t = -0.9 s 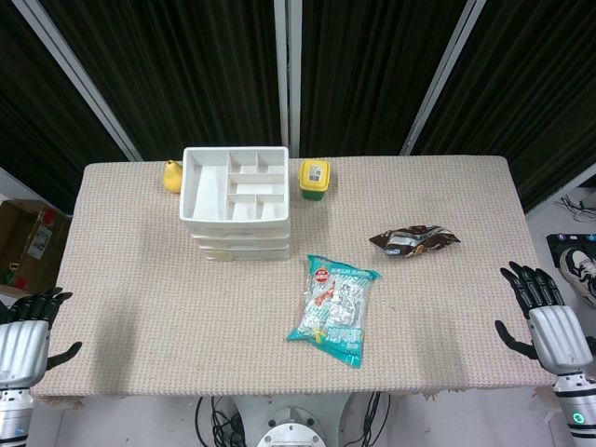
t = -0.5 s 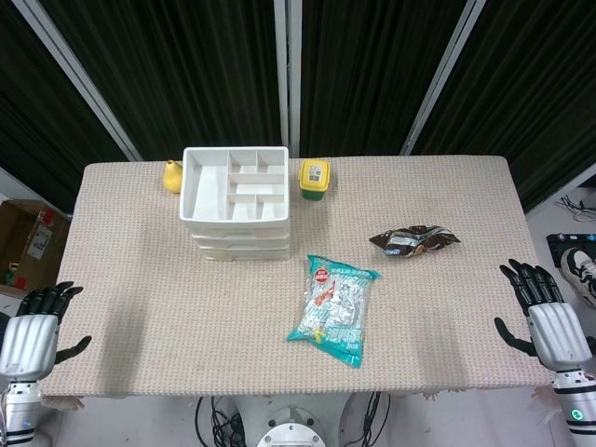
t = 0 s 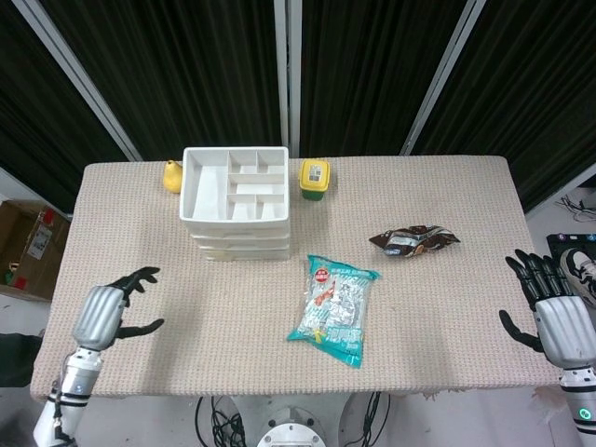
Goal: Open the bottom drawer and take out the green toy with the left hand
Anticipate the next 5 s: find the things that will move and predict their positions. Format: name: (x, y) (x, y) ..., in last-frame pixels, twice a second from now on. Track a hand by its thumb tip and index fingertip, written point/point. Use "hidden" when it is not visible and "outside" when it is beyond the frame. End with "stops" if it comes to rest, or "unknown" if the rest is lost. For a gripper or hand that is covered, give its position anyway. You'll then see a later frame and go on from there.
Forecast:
clear plastic drawer: (237, 226) (237, 226) (237, 226) (237, 226) (238, 226) (238, 230) (238, 234) (238, 236) (238, 236) (239, 241) (240, 255)
green toy: hidden hidden hidden hidden hidden (244, 229) (244, 233) (244, 236) (244, 236) (244, 244) (245, 262)
small red toy: hidden hidden hidden hidden hidden (276, 225) (276, 229) (276, 231) (276, 231) (276, 239) (279, 258)
left robot hand: (163, 320)/(159, 269) (221, 295)/(220, 252) (255, 274)/(254, 237) (253, 267)/(253, 235) (254, 264)/(254, 233) (251, 268)/(254, 241) (243, 282)/(245, 250) (225, 290)/(226, 250) (219, 283)/(223, 244) (223, 283)/(229, 252) (225, 303)/(231, 276)

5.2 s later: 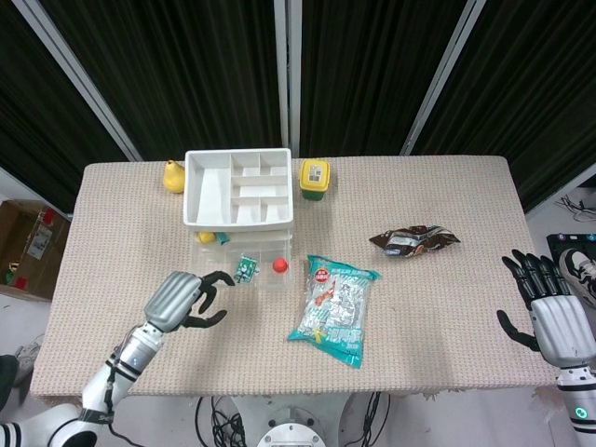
green toy: (246, 269) (246, 267) (246, 267) (246, 267) (246, 268) (246, 269) (244, 268) (237, 276) (249, 317) (262, 330) (264, 332)
small yellow toy: (206, 236) (205, 236) (205, 236) hidden (205, 236) (205, 237) hidden hidden (204, 277) stops
left robot hand: (225, 312)/(233, 284) (210, 322)/(222, 277) (204, 266)/(223, 238) (250, 244)/(232, 250) (259, 253)/(240, 266) (264, 261)/(244, 272) (262, 260)/(242, 272) (251, 269)/(235, 283) (263, 318)/(248, 324) (279, 324)/(260, 337) (229, 310)/(236, 295)
right robot hand: (498, 312)/(503, 258) (502, 312)/(508, 258) (508, 312)/(513, 258) (511, 314)/(518, 259) (511, 316)/(518, 260) (512, 316)/(519, 260) (513, 315)/(520, 260) (508, 315)/(515, 260) (505, 317)/(510, 263) stops

